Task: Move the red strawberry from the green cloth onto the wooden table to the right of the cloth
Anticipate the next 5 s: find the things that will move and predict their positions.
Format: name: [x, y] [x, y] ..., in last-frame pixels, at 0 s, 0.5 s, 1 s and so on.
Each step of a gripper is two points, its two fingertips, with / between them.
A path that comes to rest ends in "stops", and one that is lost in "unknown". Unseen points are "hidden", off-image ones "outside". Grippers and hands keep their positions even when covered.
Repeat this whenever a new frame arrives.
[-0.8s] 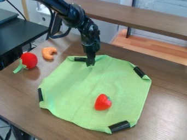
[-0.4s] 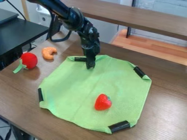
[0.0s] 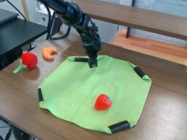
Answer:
red strawberry: [103, 103] [103, 103] [103, 103] [103, 103] [103, 103] [103, 103] [103, 103] [104, 103] [108, 102] [120, 100] [132, 97]
black robot gripper: [93, 67]/[92, 61] [95, 62]/[93, 57] [95, 61]/[93, 55] [94, 74]/[92, 66] [98, 89]/[96, 80] [102, 96]/[100, 86] [104, 102]/[101, 91] [105, 108]/[102, 96] [111, 111]/[107, 98] [123, 108]/[118, 95] [136, 105]/[129, 93]

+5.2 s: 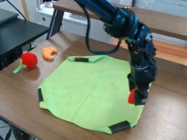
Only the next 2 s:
red strawberry: [136, 96] [147, 100] [154, 102] [156, 104] [157, 105]
black robot gripper: [141, 104]/[134, 92] [152, 107]/[144, 95] [158, 106]/[149, 94] [155, 100]/[146, 86] [154, 97]/[145, 82]

